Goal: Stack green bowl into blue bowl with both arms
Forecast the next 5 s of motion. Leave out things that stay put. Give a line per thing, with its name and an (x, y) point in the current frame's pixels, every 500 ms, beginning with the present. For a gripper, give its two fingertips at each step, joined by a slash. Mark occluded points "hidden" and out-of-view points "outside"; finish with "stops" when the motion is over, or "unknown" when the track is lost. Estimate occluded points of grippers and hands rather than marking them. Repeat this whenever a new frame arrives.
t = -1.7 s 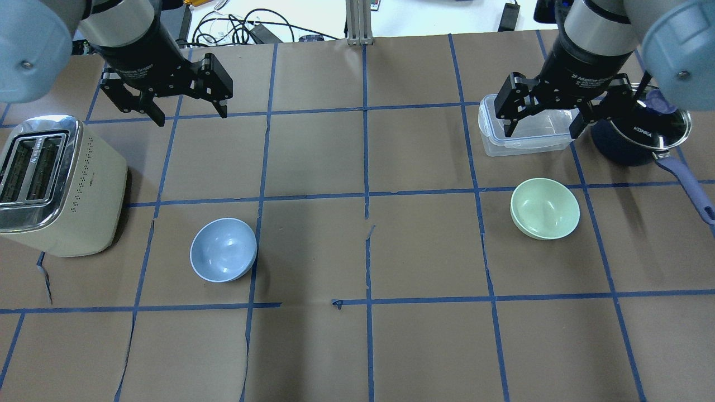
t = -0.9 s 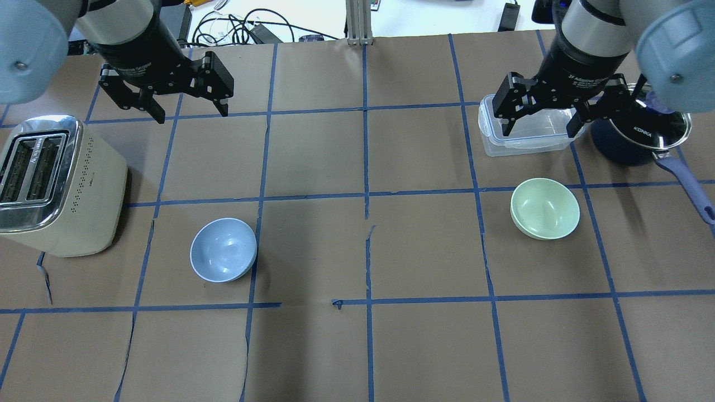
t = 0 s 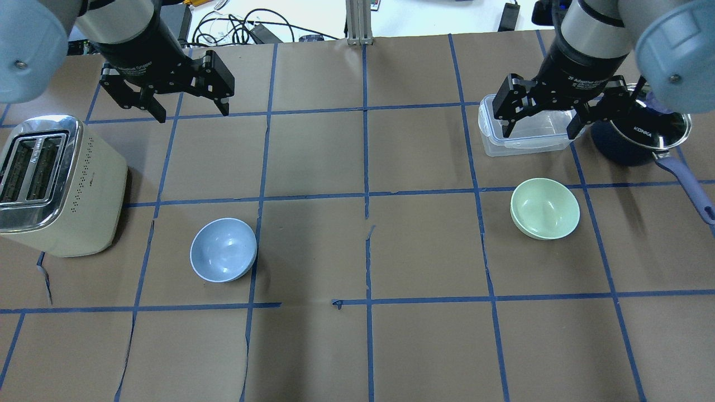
blue bowl: (223, 250) (223, 250) (223, 250) (223, 250) (223, 250) (229, 243) (251, 213) (322, 186) (357, 192) (366, 196) (366, 198)
green bowl: (544, 209) (544, 209) (544, 209) (544, 209) (544, 209) (544, 209) (544, 209) (548, 206) (565, 195) (558, 180) (540, 166)
robot's left gripper: (164, 120)/(223, 114) (162, 128)/(220, 123) (152, 171)/(203, 173) (155, 223)/(198, 224) (173, 258)/(209, 257) (200, 259)/(210, 258) (220, 223)/(221, 223) (290, 197)/(292, 196) (338, 207)/(339, 206) (335, 207)/(343, 203) (287, 162)/(328, 154)
robot's right gripper: (507, 133)/(566, 135) (508, 135)/(567, 137) (514, 153)/(571, 153) (514, 180)/(560, 168) (511, 206)/(549, 187) (515, 227)/(547, 205) (512, 239)/(541, 218) (523, 234)/(534, 226) (543, 214)/(545, 213) (553, 184)/(555, 183) (524, 157)/(526, 156)

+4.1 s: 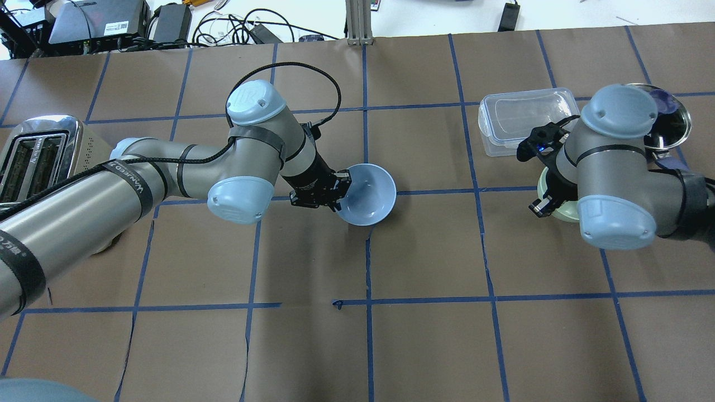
green bowl: (571, 191) (553, 176) (535, 162) (483, 179) (421, 189) (393, 189) (376, 195) (368, 196) stops
robot's left gripper: (340, 210)/(342, 209) (323, 194)/(341, 188) (269, 154)/(313, 150) (202, 140)/(253, 142) (172, 140)/(225, 143) (172, 140)/(225, 143) (170, 136)/(223, 138) (166, 129)/(221, 131) (164, 121)/(219, 123) stops
robot's right gripper: (548, 206)/(550, 205) (548, 174)/(550, 173) (508, 158)/(511, 157) (443, 179)/(445, 179) (386, 183)/(388, 183) (354, 182)/(356, 183) (344, 188)/(346, 189) (340, 187)/(350, 190) (329, 159)/(368, 171) (384, 116)/(431, 122) (471, 102)/(525, 103)

